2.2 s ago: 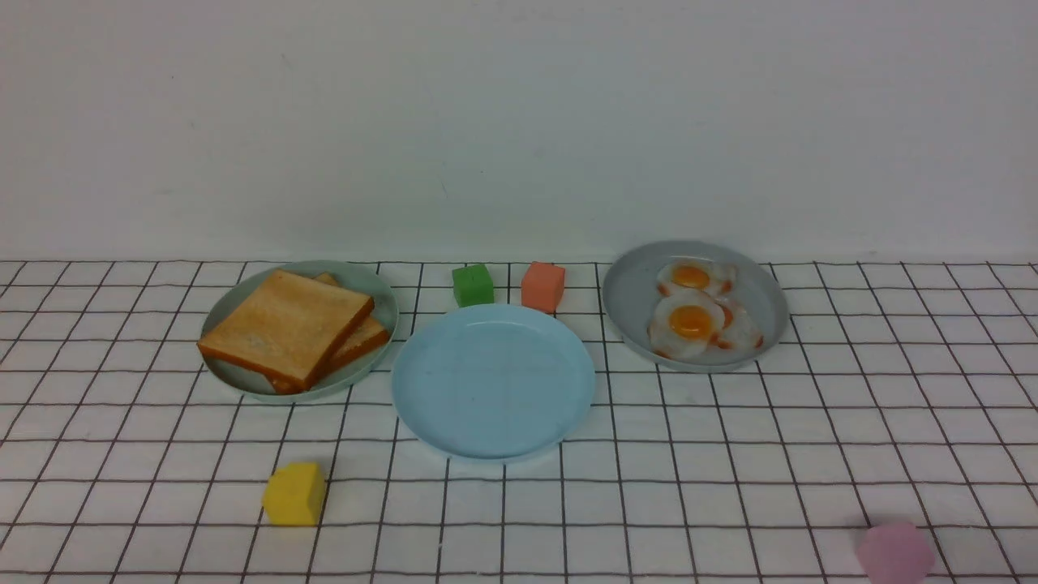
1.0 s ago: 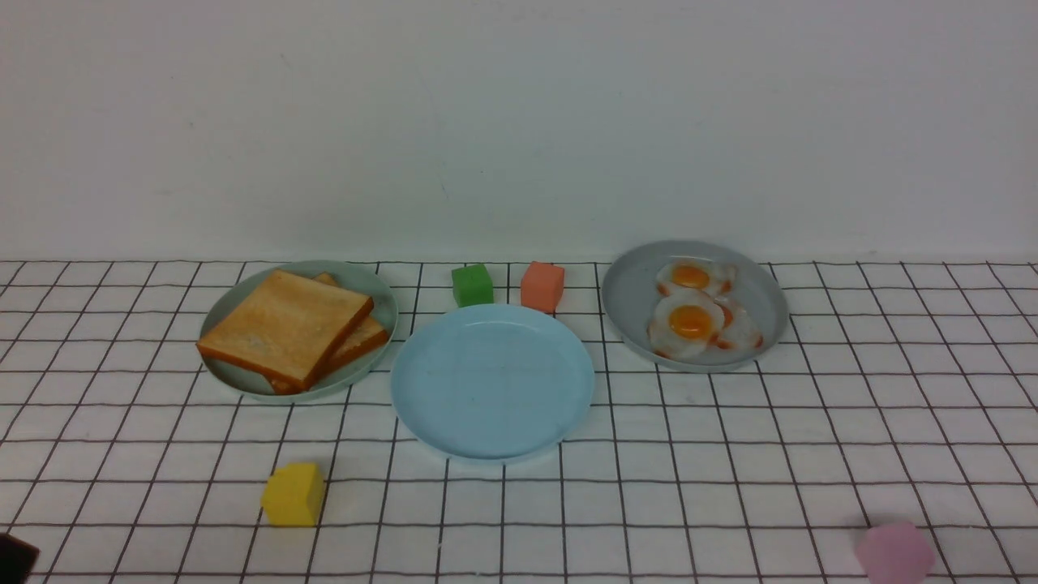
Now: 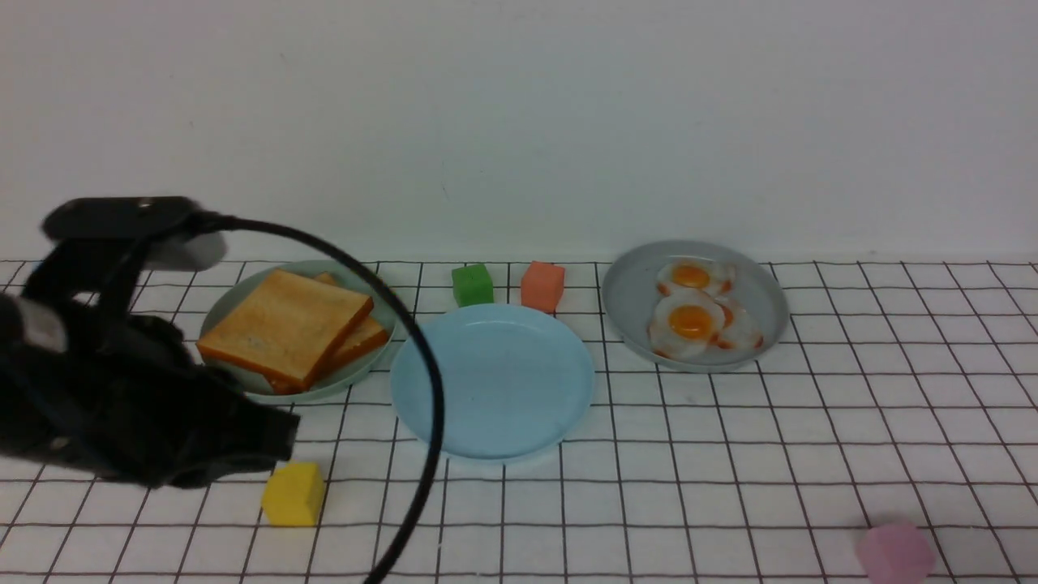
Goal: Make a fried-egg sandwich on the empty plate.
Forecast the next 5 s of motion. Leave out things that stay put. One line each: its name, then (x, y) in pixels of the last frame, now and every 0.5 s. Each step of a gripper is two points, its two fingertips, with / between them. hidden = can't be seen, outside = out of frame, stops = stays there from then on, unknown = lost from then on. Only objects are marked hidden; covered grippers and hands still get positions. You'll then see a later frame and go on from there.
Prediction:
toast slice: (285, 326) (285, 326) (285, 326) (303, 309) (321, 292) (469, 363) (486, 381) (493, 388) stops
robot's left gripper: (249, 451)/(258, 452) (319, 345)/(321, 345) (309, 318)/(349, 324) (309, 331)/(346, 340) (332, 277)/(334, 278) (527, 344)/(530, 345) (511, 359)/(558, 387) (450, 185)/(450, 185) (158, 416)/(158, 416) (179, 426)/(179, 426) (186, 428)/(186, 428)
robot's right gripper: outside outside outside outside outside outside outside (855, 381)/(865, 378) (715, 309)/(753, 308) (683, 286)/(725, 280) (675, 301)/(717, 295)

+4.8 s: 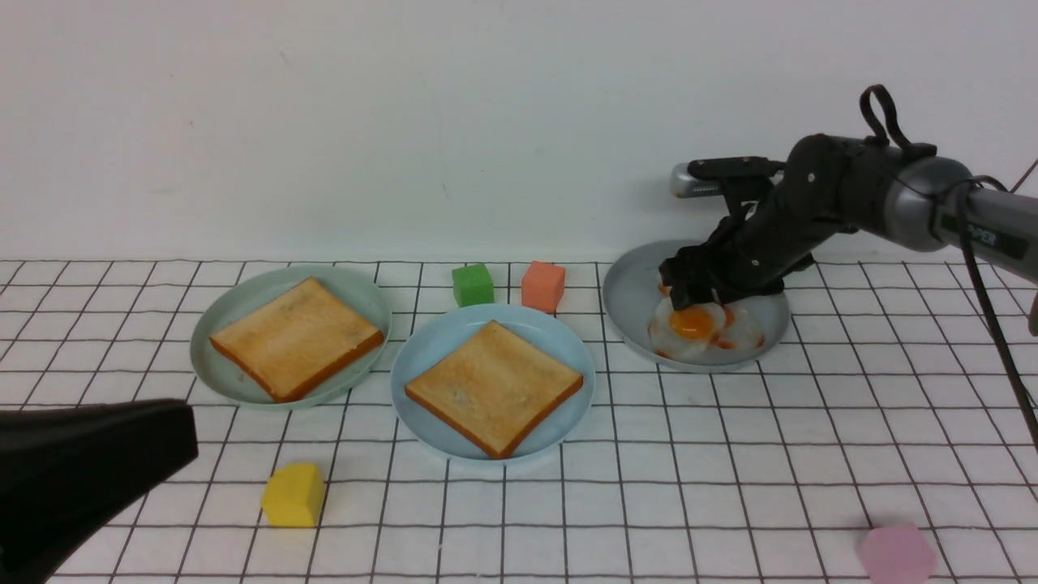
fried egg: (686, 323) (683, 323) (687, 311) (658, 304) (535, 316) (488, 358) (485, 369) stops
robot's left gripper: (186, 428)/(186, 428) (186, 429)/(186, 429) (186, 429)/(186, 429) (184, 427)/(184, 427) (174, 418)/(174, 418) (173, 418)/(173, 418) (173, 418)/(173, 418) (240, 525)/(241, 525) (304, 373)/(304, 373) (319, 342)/(330, 345) (309, 338)/(347, 360)
robot's right gripper: (676, 300)/(718, 294) (682, 298)/(708, 294) (699, 283)/(709, 281) (733, 225)/(741, 224) (554, 255)/(561, 255) (493, 315)/(499, 315) (498, 319)/(512, 320) (629, 256)/(671, 250) (904, 278)/(906, 277) outside outside

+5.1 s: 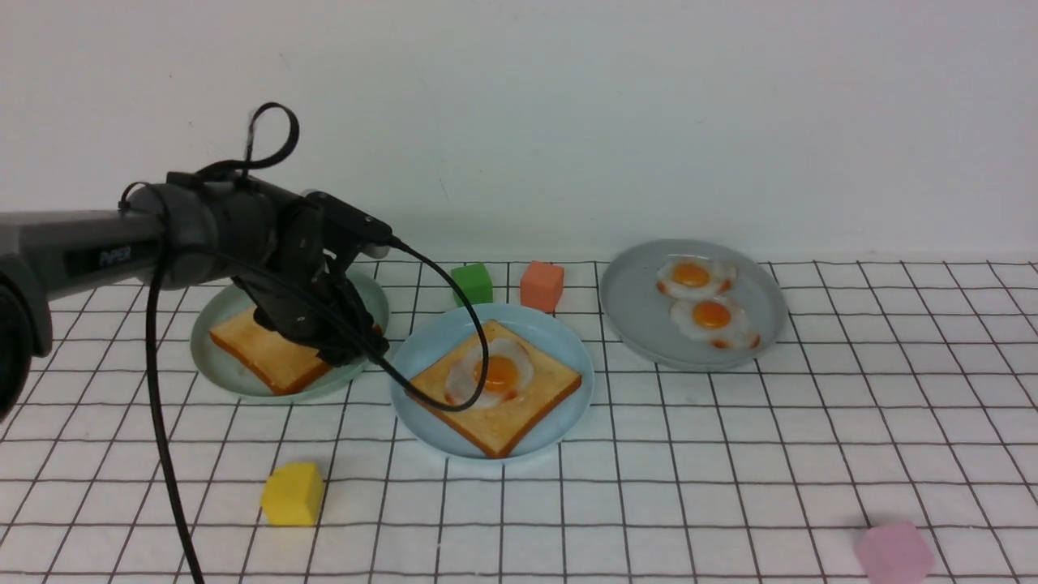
toast slice: (290, 339) (347, 346) (404, 353) (452, 359) (468, 362) (483, 365) (496, 379) stops
robot's left gripper: (311, 338)/(348, 360) (336, 351)/(338, 353) (398, 264)/(400, 266) (515, 354)/(517, 356) (534, 366)/(536, 368) (544, 357)/(557, 364) (528, 363)/(555, 378) (489, 164)/(489, 164) (172, 416)/(172, 416) (162, 580)/(162, 580) outside

